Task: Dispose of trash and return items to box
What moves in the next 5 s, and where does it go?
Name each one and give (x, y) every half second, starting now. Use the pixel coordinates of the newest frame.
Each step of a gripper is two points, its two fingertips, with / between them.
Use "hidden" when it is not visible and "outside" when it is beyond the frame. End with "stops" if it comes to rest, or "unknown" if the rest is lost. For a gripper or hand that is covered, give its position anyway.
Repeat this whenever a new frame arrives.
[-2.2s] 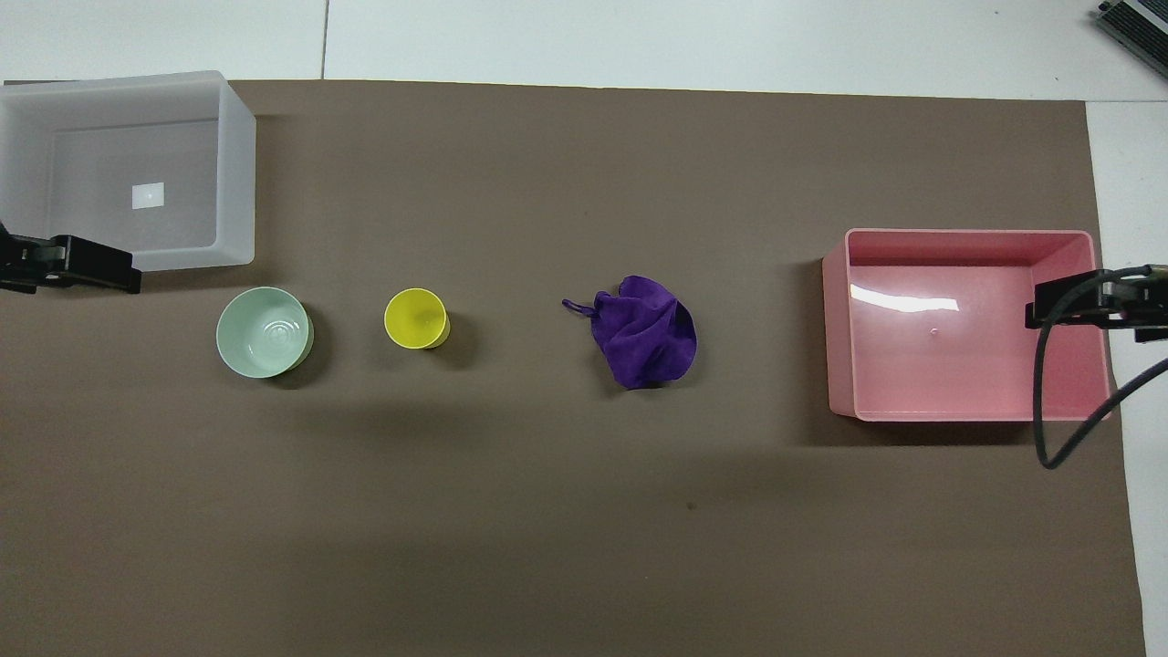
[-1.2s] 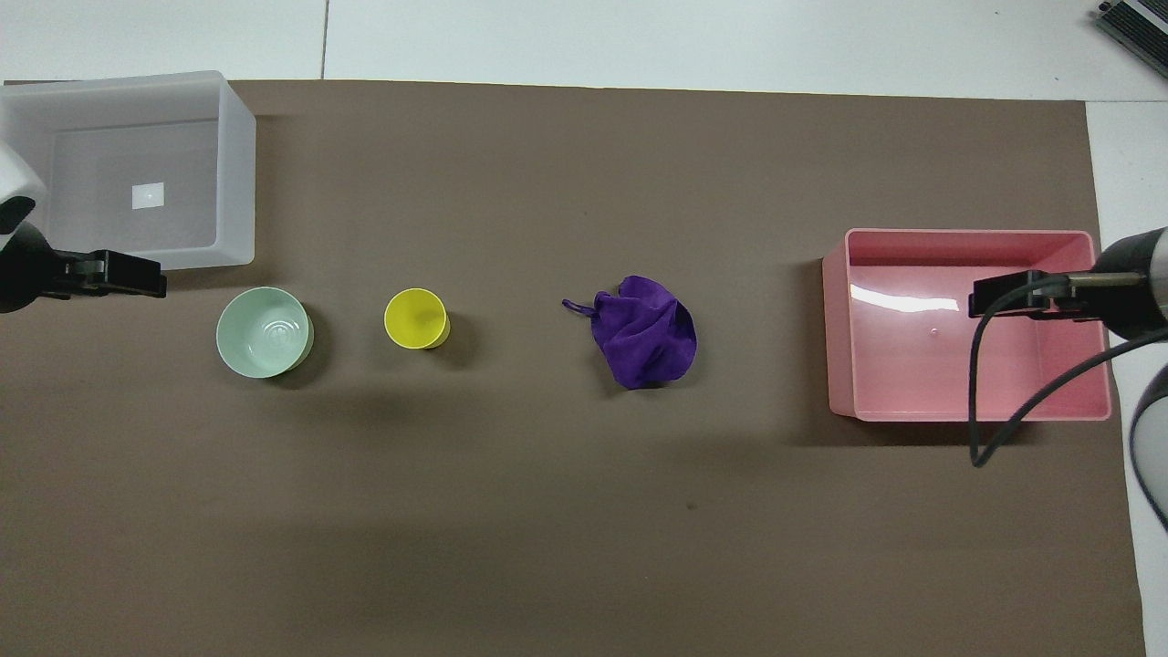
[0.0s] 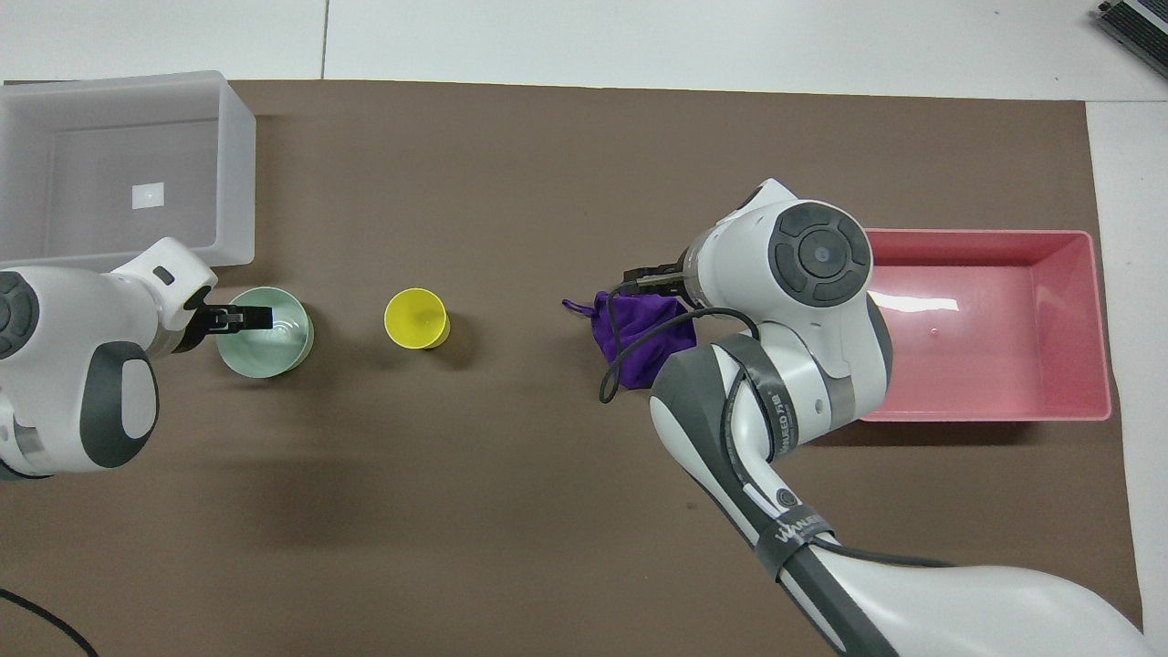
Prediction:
pale green bowl: (265, 332) (277, 323) (220, 286) (127, 188) (126, 134) (156, 141) (170, 154) stops
purple cloth: (642, 332) (642, 332) (643, 333) (651, 336) (712, 334) (796, 312) (934, 305) (992, 319) (951, 343) (950, 350) (956, 354)
robot's left gripper: (262, 316)/(197, 319) (243, 319)/(233, 319) (167, 286)/(165, 286) (75, 193)/(73, 193) (73, 133)/(71, 133) (111, 139)/(109, 140) (137, 154)/(116, 156) (157, 155)/(80, 156) (280, 235)/(205, 224) (383, 305)/(317, 290) (412, 317)/(365, 310)
robot's right gripper: (715, 278)/(646, 283) (682, 292)/(619, 299) (663, 307)/(627, 312) (660, 316)/(657, 317) (718, 288)/(715, 288) (794, 256)/(790, 255) (972, 244)/(968, 244) (1012, 286)/(1008, 286) (959, 320)/(956, 320) (972, 312)/(933, 311) (1026, 292)/(950, 289)

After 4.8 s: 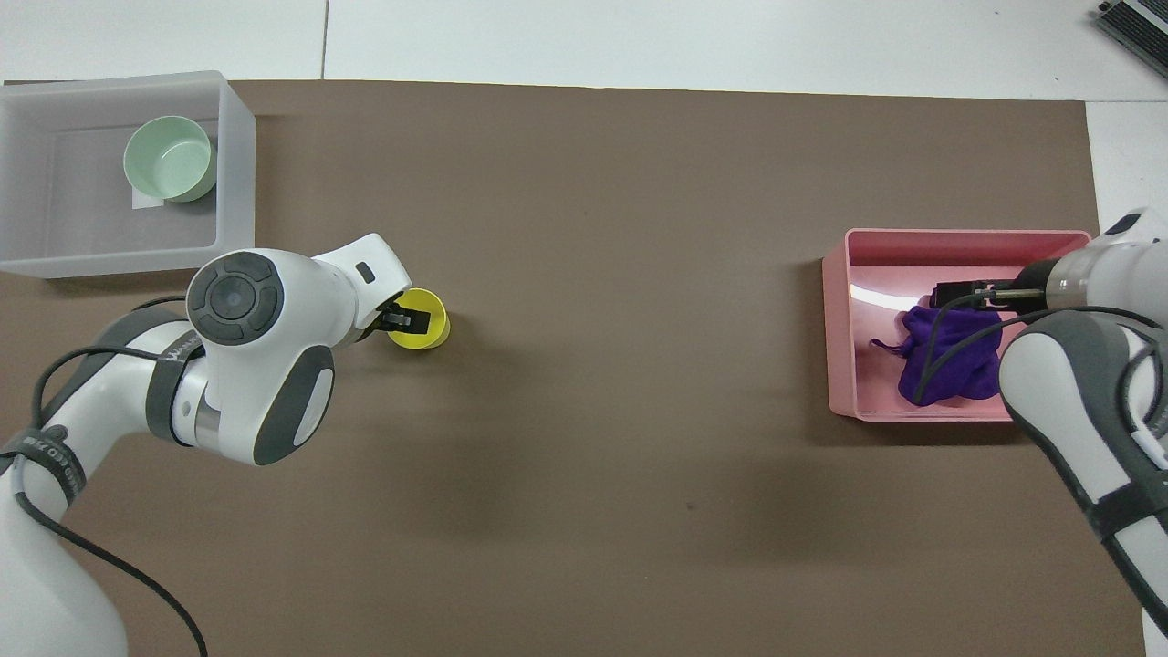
yellow cup: (416, 319) (416, 319) (343, 257) (178, 160) (143, 126) (170, 146) stops
robot's left gripper: (411, 317)/(348, 305) (398, 314)/(382, 312) (316, 256)/(313, 257) (135, 163)/(133, 163) (110, 130)/(107, 130) (137, 149)/(135, 149) (156, 150)/(120, 158) (181, 150)/(103, 145) (194, 217)/(101, 203) (149, 267)/(45, 252) (134, 295)/(30, 283)
robot's right gripper: (1008, 297)/(940, 295) (1025, 303)/(941, 296) (1120, 314)/(1017, 304) (1161, 327)/(1052, 314) (1155, 330)/(1047, 319) (1151, 330)/(1044, 322) (1143, 332)/(1037, 324) stops

